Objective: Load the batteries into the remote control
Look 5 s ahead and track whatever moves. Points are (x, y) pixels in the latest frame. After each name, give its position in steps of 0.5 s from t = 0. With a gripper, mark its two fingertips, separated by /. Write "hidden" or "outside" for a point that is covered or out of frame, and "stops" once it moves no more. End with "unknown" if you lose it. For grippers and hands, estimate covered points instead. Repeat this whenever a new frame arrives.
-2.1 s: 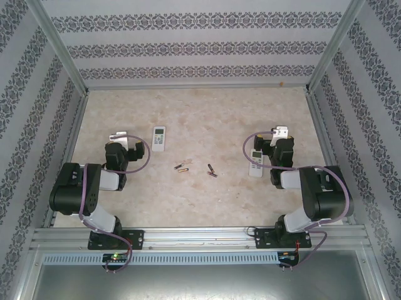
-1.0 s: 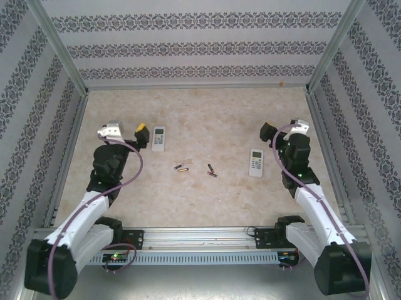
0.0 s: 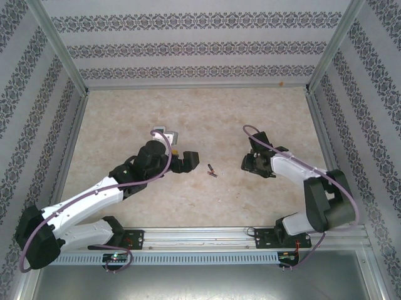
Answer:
white remote control: hidden hidden hidden (203, 156) (204, 136) (202, 125) (195, 125) (188, 126) (187, 126) (184, 123) (183, 124)
white battery cover: hidden hidden hidden hidden hidden (211, 136) (204, 137) (197, 138) (195, 139) (199, 143) (209, 142)
robot's left gripper: (178, 152)/(197, 155) (204, 145)/(214, 140) (204, 147)/(207, 144) (193, 148)/(196, 144) (176, 140)/(184, 127) (183, 118)/(185, 112) (182, 112)/(182, 110) (187, 112)/(187, 111) (189, 118)/(191, 117) (184, 115)/(185, 113) (179, 111)/(180, 110)
robot's right gripper: (246, 166)/(257, 170) (210, 160)/(220, 159) (201, 166)/(220, 151) (199, 164)/(206, 152) (203, 151)/(204, 149) (199, 135)/(200, 135) (195, 131)/(196, 131) (192, 131)/(195, 135) (196, 137)/(199, 141) (201, 136)/(202, 138) (224, 134)/(225, 134)

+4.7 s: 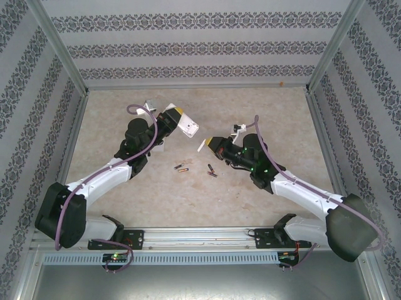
white remote control: (182, 121) (183, 127) (184, 131) (190, 132) (198, 134) (205, 133) (211, 129) (205, 137) (200, 147) stops
white battery cover: (202, 146) (214, 139) (223, 134) hidden hidden hidden (244, 156) (244, 156) (244, 156) (244, 156) hidden
robot's left gripper: (179, 111)/(180, 110) (178, 116)/(179, 114) (182, 123)/(183, 121) (186, 124)/(188, 123) (198, 124)/(200, 123) (200, 126)/(203, 124) (158, 122)/(177, 119) (156, 139)/(177, 141) (158, 142)/(178, 145) (161, 145)/(181, 149) (165, 153)/(184, 161)
robot's right gripper: (206, 141)/(206, 142) (231, 129)/(232, 129) (228, 135)/(228, 135) (241, 144)/(245, 148) (208, 148)/(224, 134) (198, 141)/(204, 135) (213, 127)/(220, 123) (207, 145)/(210, 138) (203, 151)/(203, 141) (203, 148)/(210, 135) (211, 160)/(220, 159)

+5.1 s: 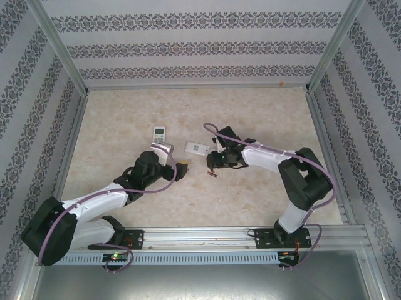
black and orange battery: (211, 168) (212, 163) (212, 159) (211, 154) (210, 152) (209, 152) hidden hidden hidden hidden (209, 152)
robot's right gripper: (210, 163)/(219, 162) (207, 166)/(211, 165) (209, 162)/(211, 162) (213, 145)/(213, 145) (209, 148)/(211, 149) (208, 147)/(212, 149) (207, 149)/(211, 151) (210, 153)/(212, 153) (210, 152)/(211, 153) (211, 152)/(211, 153) (210, 149)/(216, 149)

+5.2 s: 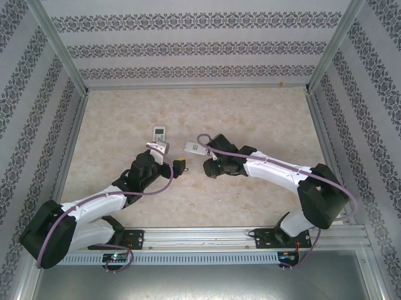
black and orange battery: (211, 176) (211, 176) (211, 176) (211, 177) (212, 179) hidden hidden hidden hidden (211, 154) (211, 153)
robot's left gripper: (163, 151)/(183, 158) (165, 154)/(184, 161) (165, 153)/(184, 160) (165, 152)/(184, 160) (164, 151)/(184, 158) (165, 151)/(184, 158) (165, 151)/(184, 158) (165, 151)/(184, 158) (165, 151)/(184, 158) (165, 151)/(184, 159) (176, 131)/(195, 132)
robot's right gripper: (208, 168)/(217, 166) (212, 167)/(221, 169) (202, 160)/(212, 159) (206, 180)/(212, 175) (208, 172)/(209, 172) (216, 138)/(216, 138) (214, 142)/(214, 143) (212, 144)/(214, 145) (211, 147)/(214, 149) (214, 149)/(216, 150) (222, 145)/(223, 146)

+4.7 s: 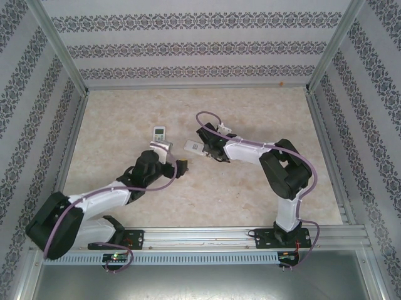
robot's left gripper: (165, 152)/(184, 159) (179, 134)/(195, 133) (181, 143)/(193, 141) stops
robot's right gripper: (215, 147)/(216, 148) (226, 147)/(226, 147) (217, 145)/(218, 145) (214, 142)/(215, 142) (211, 143)/(214, 144) (211, 143)/(216, 145) (212, 144)/(215, 145) (212, 146)/(214, 146) (212, 146)/(213, 147) (211, 147)/(214, 148) (211, 140)/(215, 141)

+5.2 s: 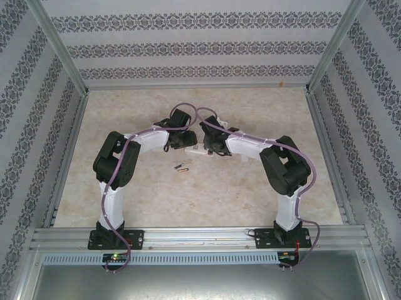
white battery cover: (244, 156) (244, 156) (244, 156) (244, 156) (244, 156) (244, 156) hidden (225, 144) (219, 151) stops
robot's left gripper: (183, 144)/(193, 142) (184, 144)/(193, 142) (184, 144)/(193, 142) (184, 144)/(193, 141) (183, 144)/(194, 141) (179, 145)/(192, 142) (170, 143)/(189, 139) (209, 147)/(216, 169) (222, 138)/(225, 163) (222, 141)/(225, 158) (221, 146)/(221, 159)
robot's right gripper: (211, 143)/(215, 144) (212, 145)/(215, 146) (212, 147)/(214, 147) (212, 149)/(213, 150) (209, 151)/(213, 152) (224, 141)/(233, 142) (238, 157)/(242, 158) (225, 147)/(225, 147) (218, 152)/(218, 152) (218, 151)/(219, 151) (235, 142)/(243, 145)

